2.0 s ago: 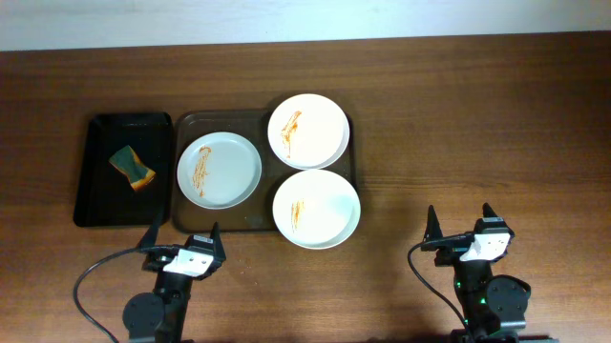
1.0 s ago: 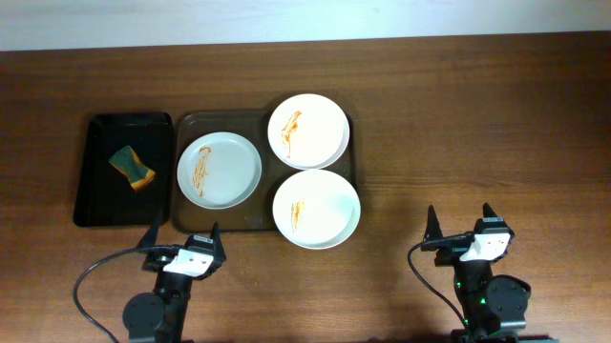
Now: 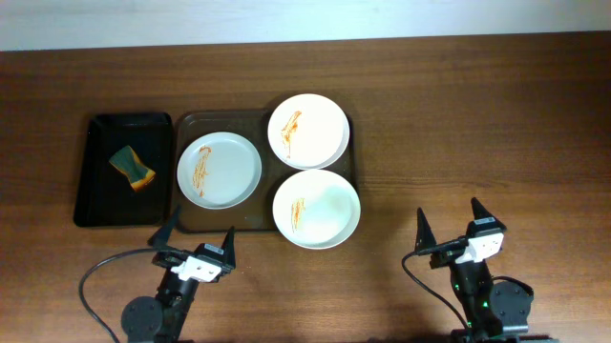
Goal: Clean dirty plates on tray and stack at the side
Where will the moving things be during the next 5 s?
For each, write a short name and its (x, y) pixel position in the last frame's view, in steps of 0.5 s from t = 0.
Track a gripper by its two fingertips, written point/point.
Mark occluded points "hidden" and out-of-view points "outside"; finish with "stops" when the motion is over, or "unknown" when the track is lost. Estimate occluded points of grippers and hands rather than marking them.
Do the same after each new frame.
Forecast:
green and yellow sponge: (132, 168) (132, 168) (132, 168) (132, 168) (132, 168) (132, 168) (133, 169) (134, 164) (135, 160) (200, 155) (204, 175)
robot's left gripper: (179, 212)/(228, 230) (175, 167)/(227, 192) (198, 113)/(239, 138) (133, 115)/(187, 114) (91, 143)/(140, 128) (94, 143)/(143, 129) (111, 163)/(156, 150) (112, 168)/(139, 156) (132, 155)/(132, 155) (203, 157)/(203, 157) (233, 192)/(233, 192)
robot's right gripper: (420, 209)/(468, 200) (411, 179)/(459, 162) (397, 125)/(438, 122) (279, 119)/(315, 118) (254, 160)/(275, 160) (251, 170)/(265, 170) (258, 171)/(258, 171) stops

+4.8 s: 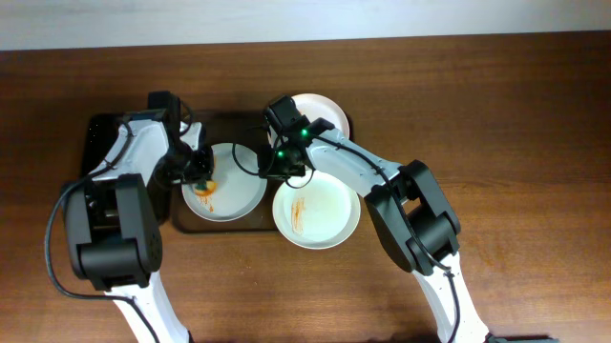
green and yellow sponge: (204, 178) (203, 171) (202, 167) (203, 173) (204, 179) (206, 184) (209, 183) (212, 176) (214, 170) (212, 164) (196, 148)
robot's left gripper: (206, 176)/(206, 176) (186, 190)/(186, 190) (210, 151)/(210, 151) (190, 184)/(190, 184) (232, 156)/(232, 156) (209, 162)/(209, 162) (217, 179)/(217, 179) (208, 184)/(208, 184) (191, 184)/(191, 184) (210, 156)/(210, 156) (211, 160)/(211, 160)

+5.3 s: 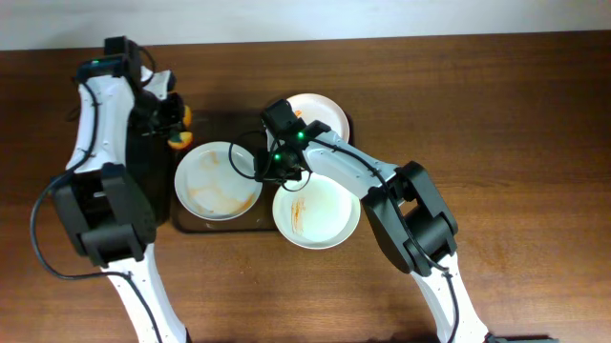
green and yellow sponge: (180, 129) (175, 131) (175, 131) (178, 130) (196, 124) (211, 119) (211, 121) (210, 123) (213, 139) (216, 157) (220, 175)
pale blue plate: (219, 181) (236, 154) (245, 113) hidden hidden (406, 151) stops
pale green plate: (316, 209) (316, 209) (316, 209) (316, 209) (316, 209) (315, 209) (311, 210) (306, 211) (285, 206) (260, 198) (236, 191)
robot's left gripper: (184, 126)/(184, 126) (177, 130)/(177, 130) (178, 129)/(178, 129) (180, 129)/(180, 129) (208, 120)/(208, 120) (214, 118)/(214, 118) (214, 118)/(214, 118) (214, 119)/(214, 119) (191, 121)/(191, 121) (195, 115)/(195, 115) (218, 170)/(218, 170)
robot's right gripper: (258, 178)/(258, 178) (273, 137)/(273, 137) (272, 120)/(272, 120) (294, 122)/(294, 122) (438, 138)/(439, 138) (424, 165)/(439, 173) (349, 209)/(366, 213) (354, 222)/(354, 222) (289, 194)/(289, 194) (273, 188)/(291, 192) (274, 186)/(281, 187)

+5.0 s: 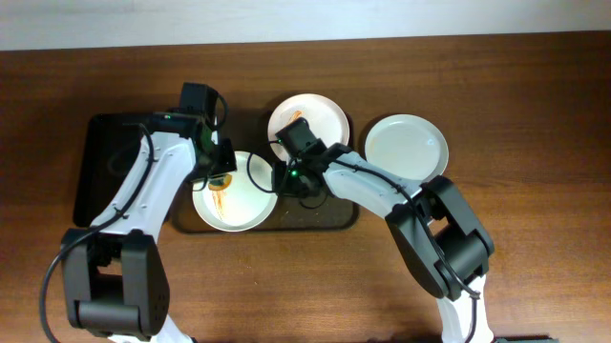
green and yellow sponge: (220, 174) (223, 189) (230, 195) (238, 199) (237, 171) (231, 178) (238, 193) (213, 196) (224, 183) (239, 177) (243, 180)
robot's left gripper: (216, 168)/(216, 168) (220, 181)/(220, 181) (235, 197)/(235, 197) (233, 188)/(233, 188) (232, 182)/(232, 182) (221, 171)/(221, 171) (251, 182)/(251, 182) (214, 201)/(214, 201) (210, 189)/(210, 189) (225, 171)/(225, 171) (256, 181)/(256, 181)

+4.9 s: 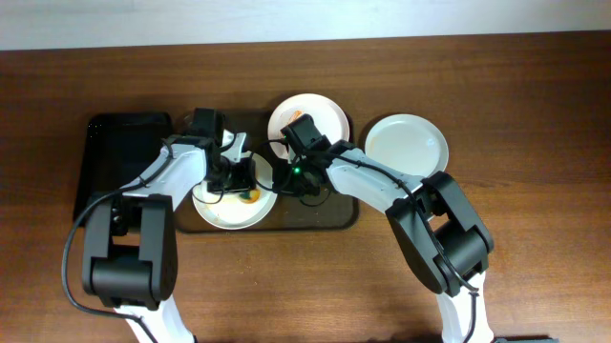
green and yellow sponge: (248, 187) (216, 142) (203, 129) stops
pale green plate: (235, 190) (239, 190) (261, 178) (293, 133) (298, 115) (314, 114) (356, 128) (398, 141) (404, 147) stops
pinkish white plate: (308, 131) (308, 131) (308, 131) (308, 131) (308, 131) (308, 131) (308, 131) (308, 131) (308, 131) (308, 131) (299, 146)
robot's left gripper: (252, 183)/(252, 183) (207, 126)/(207, 126) stops
robot's right gripper: (275, 188)/(275, 188) (276, 193)/(276, 193) (305, 173)/(305, 173) (331, 138)/(331, 138) (330, 136)/(330, 136) (328, 120)/(328, 120) (463, 126)/(463, 126) (437, 155)/(437, 155) (433, 153)/(451, 162) (337, 132)/(353, 138) (340, 150)/(341, 150)

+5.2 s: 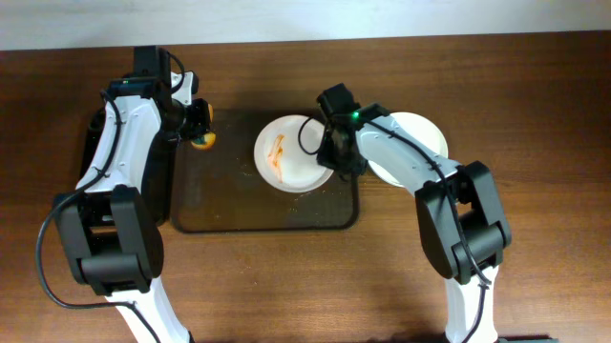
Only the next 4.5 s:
green and yellow sponge: (203, 129) (203, 129) (204, 129) (210, 130) (223, 134) (236, 138) (236, 167) (240, 155) (229, 167) (222, 167)
pinkish white plate: (295, 153) (282, 183) (263, 176) (252, 168) (252, 162) (251, 156) (252, 160) stops
robot's left gripper: (204, 126)/(204, 126) (204, 126)/(204, 126) (204, 126)/(204, 126) (221, 144)/(221, 144) (233, 156)/(233, 156) (236, 131)/(236, 131) (239, 173)/(239, 173) (232, 138)/(232, 138) (238, 173)/(238, 173) (216, 159)/(216, 159)
robot's right gripper: (333, 167)/(333, 167) (292, 167)/(321, 168) (312, 183)/(322, 184) (286, 167)/(287, 167) stops

